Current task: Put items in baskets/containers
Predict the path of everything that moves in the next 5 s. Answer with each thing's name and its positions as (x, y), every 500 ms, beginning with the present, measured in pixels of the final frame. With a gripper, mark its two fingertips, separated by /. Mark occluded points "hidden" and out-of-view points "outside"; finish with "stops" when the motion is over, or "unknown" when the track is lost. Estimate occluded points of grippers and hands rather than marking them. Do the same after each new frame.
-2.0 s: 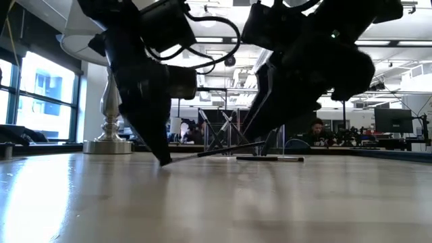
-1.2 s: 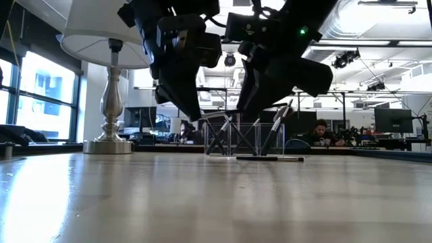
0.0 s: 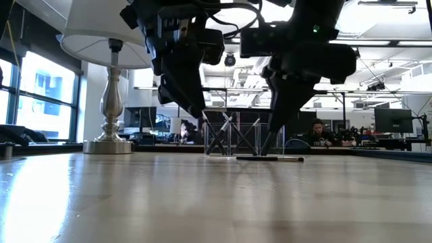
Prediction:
thin black makeup brush: (246, 111) (284, 110) (283, 96) (266, 84) (259, 80) (256, 79) (248, 89) (247, 111) (255, 123) (260, 131) (261, 131)
robot's left gripper: (198, 116)/(201, 109) (190, 88)/(193, 81) (156, 110)/(160, 105) (161, 109)/(167, 105) (166, 107)/(173, 102) stops
robot's right gripper: (272, 131)/(272, 131) (326, 151)/(326, 151) (274, 80)/(274, 80) (246, 74)/(246, 74) (243, 71)/(243, 71) (243, 72)/(243, 72) (231, 89)/(232, 89) (229, 111)/(230, 111) (230, 112)/(231, 114) (227, 102)/(229, 106) (233, 59)/(234, 63)

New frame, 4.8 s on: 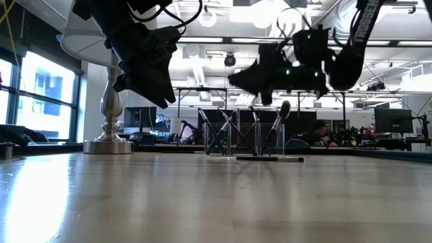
thick black makeup brush with silver ferrule: (270, 159) (270, 159) (270, 159) (270, 159) (269, 159) (263, 160) (250, 159) (231, 148) (223, 124) (214, 116) (206, 119)
robot's left gripper: (167, 107)/(174, 102) (167, 107)/(174, 102) (168, 106)/(174, 102) (167, 106)/(174, 101) (173, 103)/(180, 97) (172, 103)/(179, 97) (159, 120)/(160, 115) (166, 127)/(161, 125) (192, 119)/(191, 118) (205, 126)/(206, 127) (201, 132)/(201, 132)
robot's right gripper: (228, 78)/(229, 82) (259, 63)/(259, 65) (335, 135)/(334, 136) (325, 144)/(325, 144) (315, 155)/(315, 154) (297, 174)/(298, 173) (276, 168)/(275, 168) (262, 148)/(262, 148) (257, 122)/(257, 122) (247, 110)/(247, 110) (245, 108)/(245, 108)

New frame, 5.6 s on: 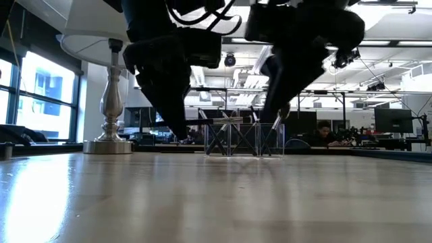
thick black makeup brush with silver ferrule: (197, 122) (199, 61) hidden hidden hidden hidden hidden hidden hidden hidden hidden
robot's left gripper: (183, 139)/(183, 139) (202, 83)/(202, 81) (228, 19)/(229, 16) (233, 13)/(234, 10) (233, 13)/(234, 11) (233, 14)/(234, 11) (234, 11)/(234, 9) (234, 10)/(234, 7) (237, 1)/outside stops
robot's right gripper: (268, 113)/(264, 114) (304, 101)/(306, 110) (238, 3)/(240, 19) outside/(226, 10) outside/(226, 16) outside/(230, 13) outside outside outside outside outside

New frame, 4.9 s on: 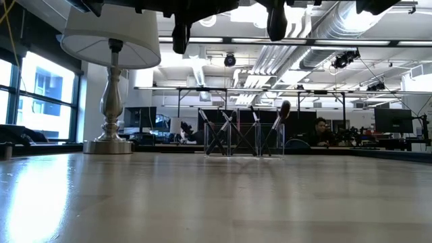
thick black makeup brush with silver ferrule: hidden (235, 25) (255, 65) (263, 97) (264, 122) (265, 132) (265, 132) (265, 132) (265, 132) (265, 132) (270, 132)
robot's left gripper: (238, 1)/outside (234, 23)/(237, 8) (196, 46)/(201, 35) (191, 65)/(199, 58) (189, 72)/(197, 65) (182, 83)/(190, 78) (175, 95)/(184, 91) (152, 128)/(162, 123) (142, 161)/(152, 162) (145, 159)/(155, 162) (173, 154)/(183, 155)
robot's right gripper: outside outside (250, 51)/(250, 52) (257, 86)/(258, 86) (254, 111)/(256, 112) (255, 94)/(259, 97) (263, 83)/(267, 86) (264, 84)/(268, 86) (265, 85)/(269, 88) (268, 91)/(272, 93) (268, 90)/(272, 93)

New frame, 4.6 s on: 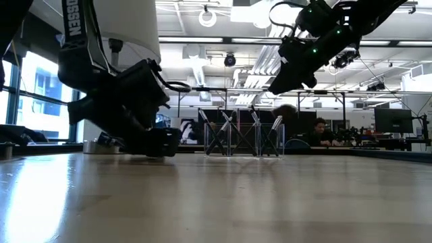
thin black makeup brush: (261, 131) (267, 131) (282, 131) (291, 132) (291, 132) (291, 132) (290, 130) (290, 131) (291, 132) (302, 132) (302, 132)
thick black makeup brush with silver ferrule: (265, 132) (271, 132) (287, 132) (296, 132) (296, 132) (296, 132) (295, 130) (296, 132) (296, 132) (308, 133) (308, 133)
clear acrylic brush organizer: (244, 140) (251, 140) (268, 140) (278, 140) (278, 140) (278, 140) (277, 138) (277, 140) (278, 140) (292, 141) (292, 141)
robot's left gripper: (148, 159)/(158, 161) (183, 154)/(193, 155) (226, 145)/(233, 146) (214, 153)/(222, 155) (176, 155)/(181, 157) (195, 140)/(196, 141) (186, 148)/(186, 148) (189, 153)/(189, 153) (196, 156)/(196, 156) (232, 154)/(232, 154) (212, 158)/(212, 158)
robot's right gripper: (268, 91)/(272, 93) (268, 90)/(272, 93) (268, 90)/(272, 93) (265, 85)/(268, 88) (246, 82)/(248, 83) (265, 90)/(266, 90) (267, 91)/(267, 91) (267, 91)/(267, 91) (266, 91)/(266, 91) (266, 90)/(266, 91) (269, 93)/(269, 93)

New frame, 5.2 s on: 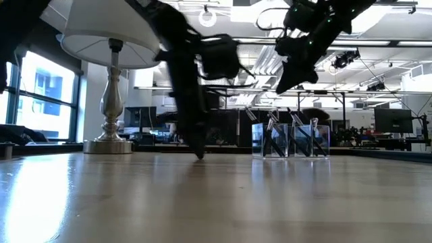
robot's left gripper: (201, 158)/(201, 158) (182, 130)/(182, 130) (166, 117)/(166, 117) (136, 107)/(136, 107) (122, 116)/(122, 115) (123, 115)/(123, 115) (119, 120)/(119, 120) (118, 120)/(118, 120) (121, 120)/(121, 119) (121, 120)/(121, 120) (125, 116)/(125, 116)
robot's right gripper: (275, 93)/(276, 93) (281, 69)/(281, 69) (280, 63)/(280, 63) (248, 56)/(248, 56) (188, 74)/(188, 74) (182, 103)/(182, 103) (196, 140)/(196, 140) (206, 150)/(206, 150) (201, 145)/(201, 145) (203, 134)/(203, 134) (206, 126)/(206, 126)

